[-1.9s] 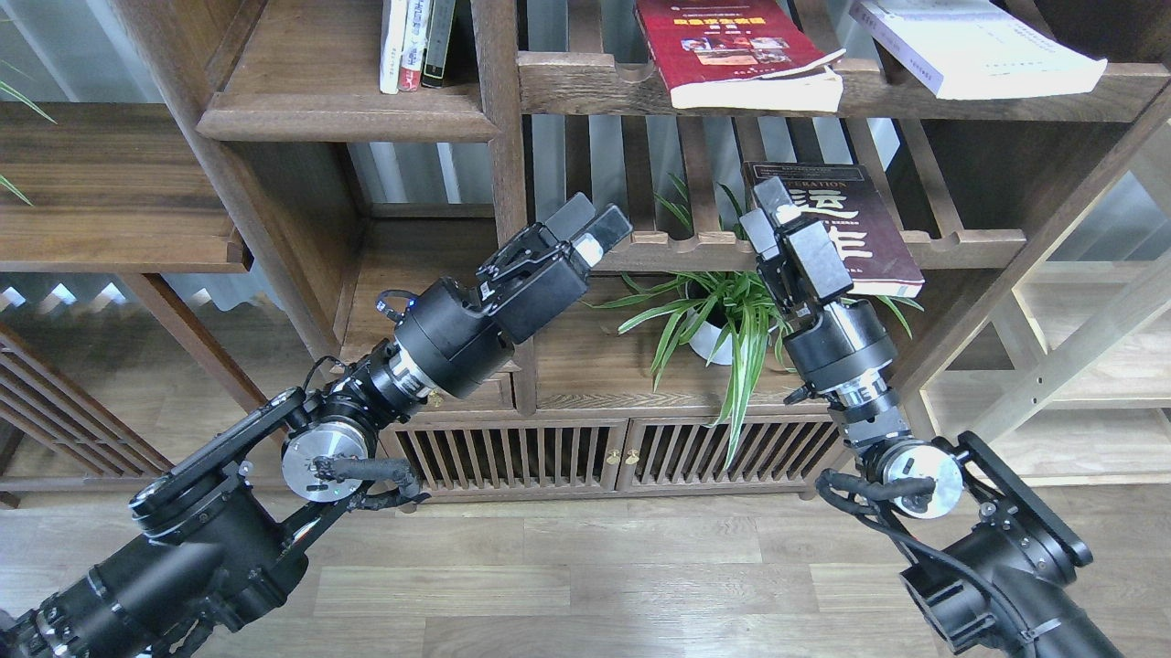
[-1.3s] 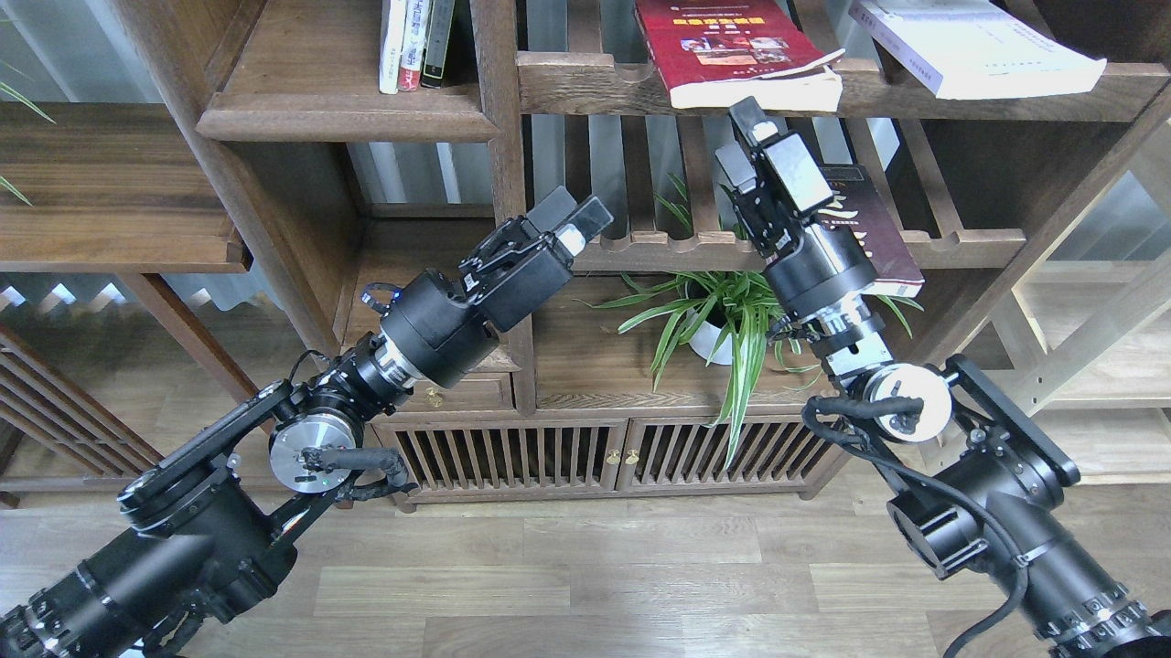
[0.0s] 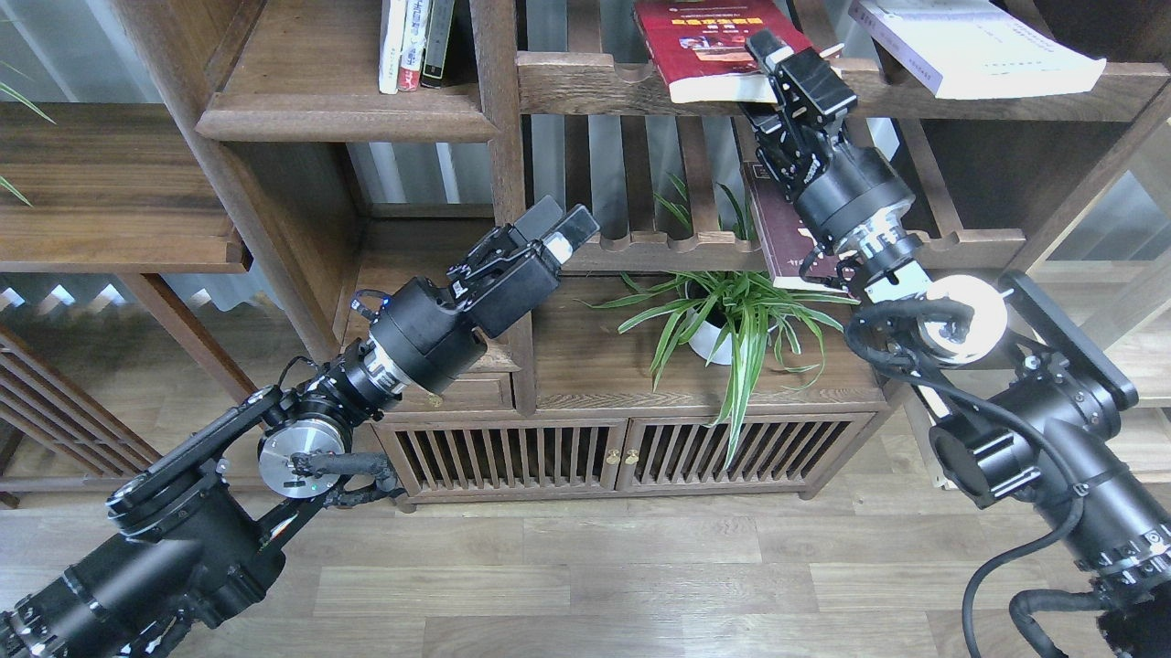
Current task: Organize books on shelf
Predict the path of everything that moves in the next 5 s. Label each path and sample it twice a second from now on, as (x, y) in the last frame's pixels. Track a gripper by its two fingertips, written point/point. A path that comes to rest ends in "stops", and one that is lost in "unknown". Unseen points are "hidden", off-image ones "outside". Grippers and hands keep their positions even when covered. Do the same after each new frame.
red book: (732, 33) (731, 36) (730, 38) (730, 38) (729, 38) (733, 37) (764, 34) (776, 44) (734, 72) (685, 82) (656, 102)
robot's left gripper: (550, 162)/(614, 252) (551, 163)/(614, 253) (552, 165)/(615, 255) (554, 170)/(617, 260) (554, 174)/(617, 264) (545, 175)/(609, 263) (529, 163)/(600, 249) (504, 142)/(583, 224) (498, 133)/(579, 215) (528, 162)/(599, 247) (523, 124)/(600, 209)
robot's right gripper: (772, 61)/(715, 93) (772, 75)/(717, 105) (769, 76)/(723, 99) (763, 76)/(734, 91) (759, 69)/(738, 79) (756, 78)/(750, 81) (786, 55)/(783, 56) (795, 64)/(792, 66) (759, 109)/(755, 110) (714, 112)/(712, 113) (687, 138)/(684, 139)

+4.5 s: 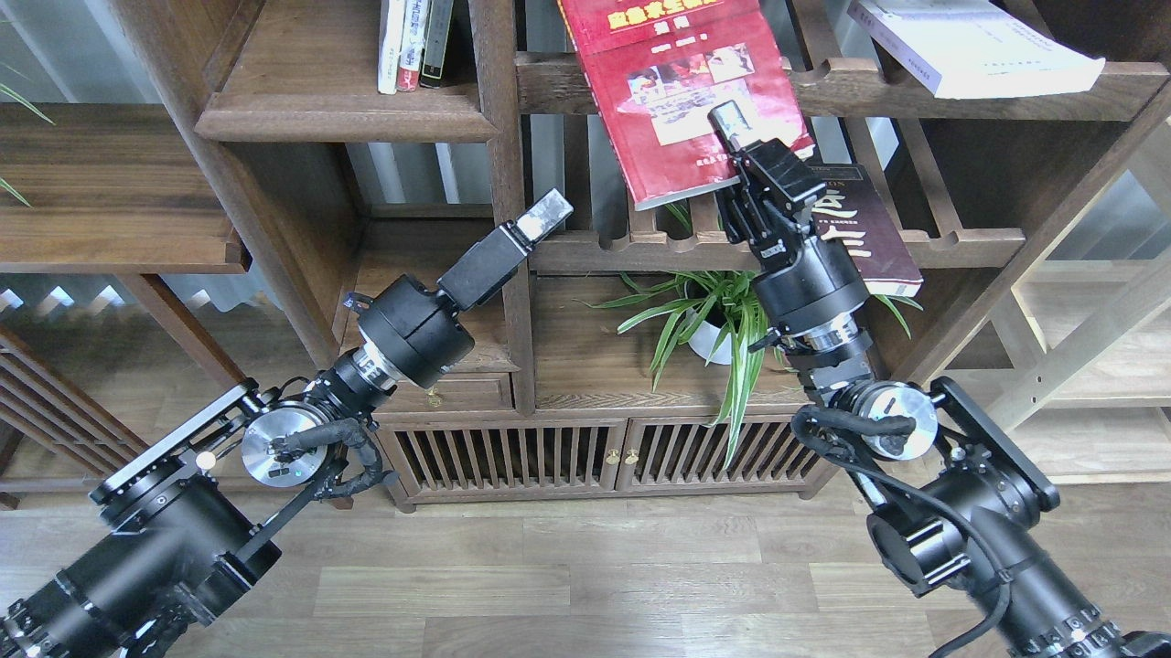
red book: (681, 82) (653, 104) (637, 138) (607, 141) (590, 150) (584, 153) (584, 148) (583, 145) stops
robot's left gripper: (532, 165)/(602, 251) (521, 120)/(599, 205) (519, 134)/(587, 224) (515, 135)/(578, 225) (533, 114)/(597, 205) (542, 117)/(602, 207) (566, 122)/(601, 178) (576, 133)/(596, 164) (584, 145)/(586, 148) (587, 153)/(587, 153) (577, 151)/(577, 152)
robot's right gripper: (711, 112)/(709, 113) (687, 140)/(685, 141) (671, 178)/(669, 179) (641, 177)/(639, 179) (626, 187)/(623, 188) (623, 189)/(620, 191) (623, 188)/(621, 190) (623, 188)/(621, 190) (622, 187)/(619, 189) (636, 179)/(601, 204) (640, 173)/(585, 210)

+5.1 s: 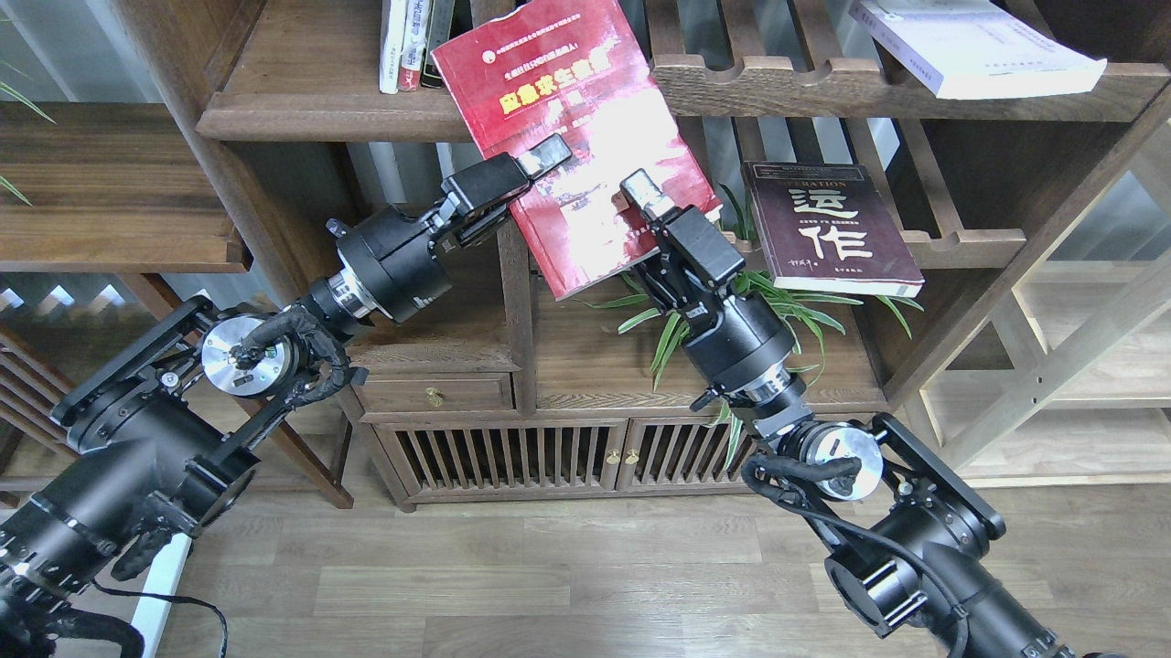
red book: (576, 139) (538, 143) (518, 135) (414, 74) (276, 5) (206, 0) (198, 0) (235, 0) (272, 0) (279, 0) (288, 0)
robot's left gripper: (576, 151)/(577, 152) (543, 155)/(544, 157) (514, 147)/(514, 149) (411, 72)/(411, 72) outside outside outside outside outside outside outside
robot's right gripper: (645, 171)/(587, 210) (680, 170)/(609, 215) (727, 165)/(656, 202) (713, 196)/(648, 239) (698, 205)/(636, 251) (688, 211)/(627, 260) (683, 219)/(623, 269) (687, 212)/(625, 261) (677, 196)/(614, 247) (673, 167)/(608, 219) (666, 159)/(600, 211)

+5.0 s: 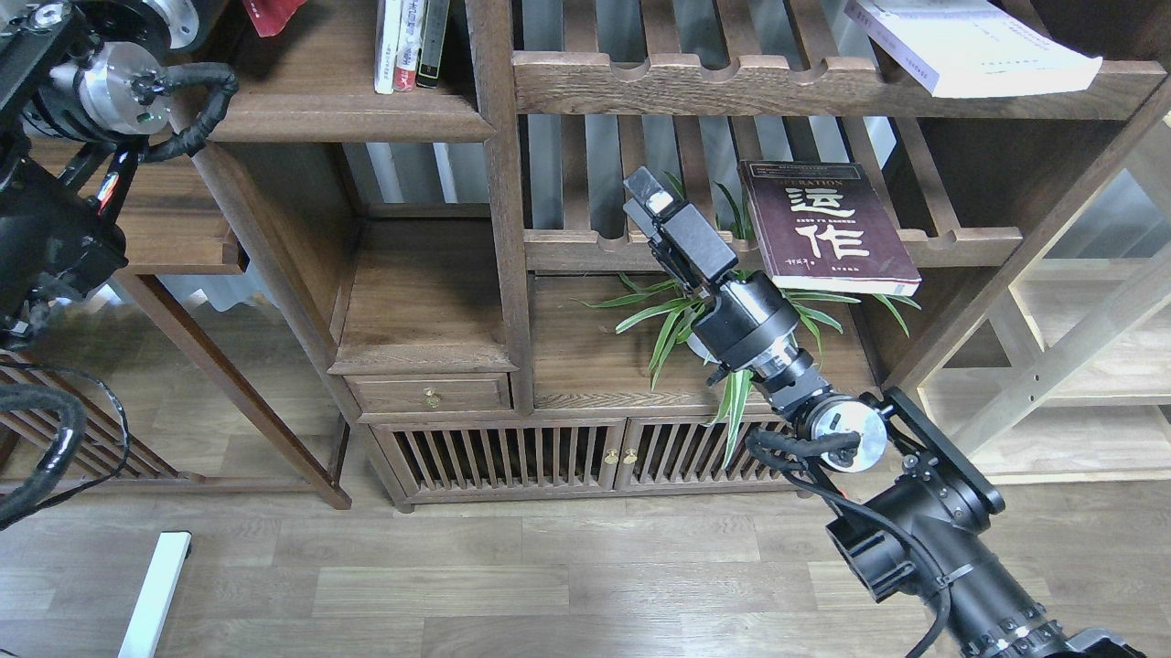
red book: (289, 0) (309, 0) (328, 0) (342, 0) stops
robot's right gripper: (665, 158)/(599, 210) (660, 157)/(594, 209) (659, 153)/(593, 206) (667, 150)/(599, 201) (673, 146)/(604, 197) (672, 146)/(604, 197) (668, 151)/(599, 202) (669, 155)/(601, 207) (672, 153)/(602, 206) (676, 172)/(602, 225) (684, 189)/(610, 236)

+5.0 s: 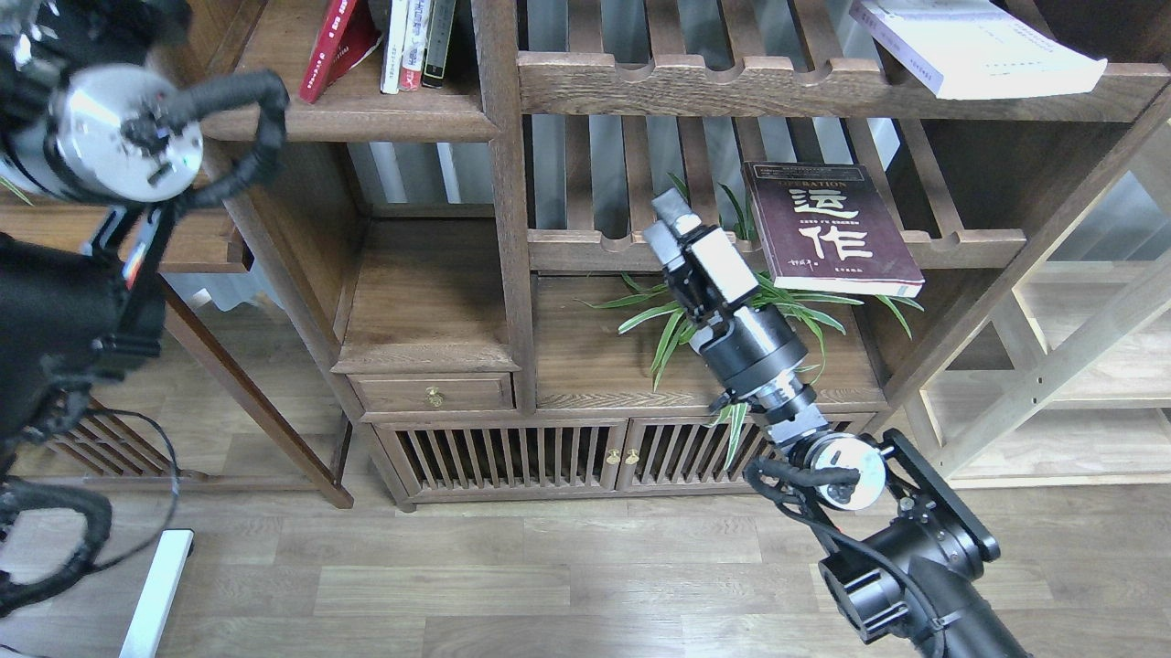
maroon book with white characters: (832, 228) (832, 228) (832, 228) (832, 228) (832, 228) (832, 228) (832, 228) (833, 228) (834, 223) (827, 221) (785, 262)
robot's left gripper: outside outside (475, 47)/(578, 141) (456, 136)/(533, 219) (441, 181)/(514, 260) (446, 199)/(516, 277) (445, 193)/(515, 272) (438, 187)/(509, 266) (439, 194)/(509, 272) (444, 194)/(514, 272) (460, 207)/(530, 282)
robot's right gripper: (687, 187)/(613, 234) (727, 213)/(652, 252) (780, 242)/(706, 268) (830, 290)/(763, 313) (846, 278)/(781, 291) (854, 272)/(795, 278) (851, 261)/(797, 265) (836, 259)/(812, 259) (830, 257)/(820, 256) (828, 250)/(823, 250) (789, 300)/(786, 300)

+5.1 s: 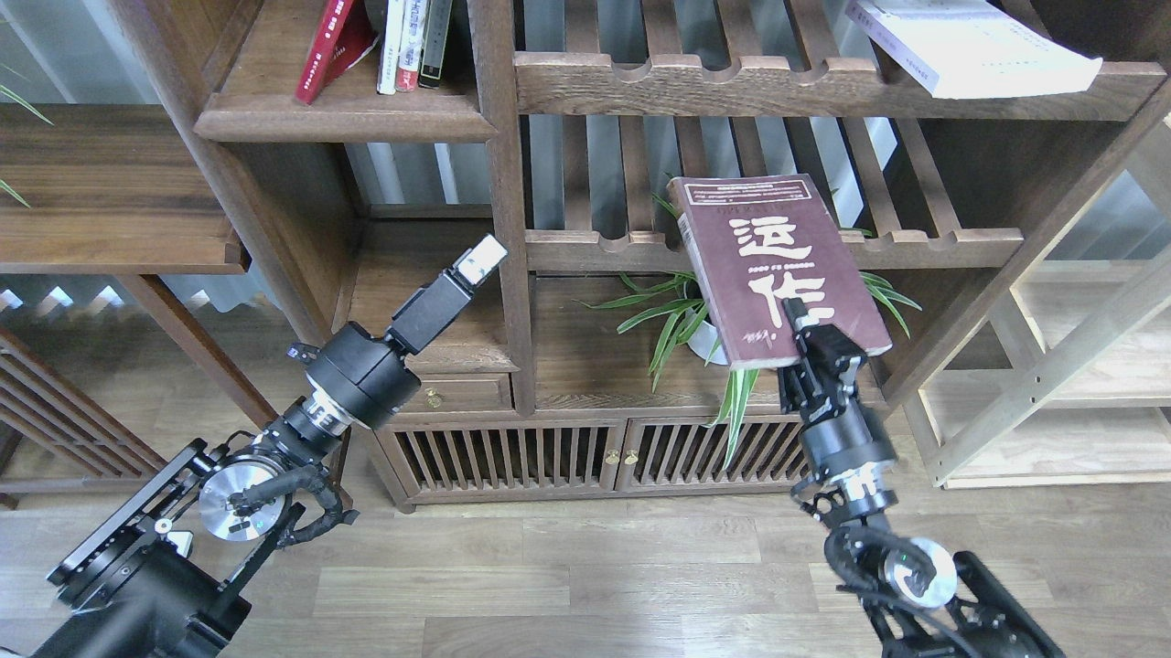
maroon book with white characters: (778, 269) (694, 306) (616, 322) (557, 331) (534, 342) (529, 336) (529, 327) (526, 321) (469, 278) (354, 171) (174, 41)
robot's left gripper: (466, 214)/(535, 289) (480, 303)/(536, 376) (483, 299)/(543, 364) (481, 291)/(541, 357) (489, 288)/(543, 350) (513, 296)/(535, 321) (526, 315)/(527, 315) (524, 312)/(524, 312) (494, 297)/(495, 298) (368, 173)/(368, 174) (157, 18)/(157, 18)
robot's right gripper: (777, 312)/(774, 313) (704, 343)/(700, 344) (636, 358)/(633, 359) (579, 367)/(576, 369) (565, 376)/(562, 378) (557, 376)/(554, 378) (565, 366)/(546, 380) (588, 353)/(537, 391) (671, 306)/(616, 334) (724, 278)/(660, 304) (713, 301)/(651, 330)

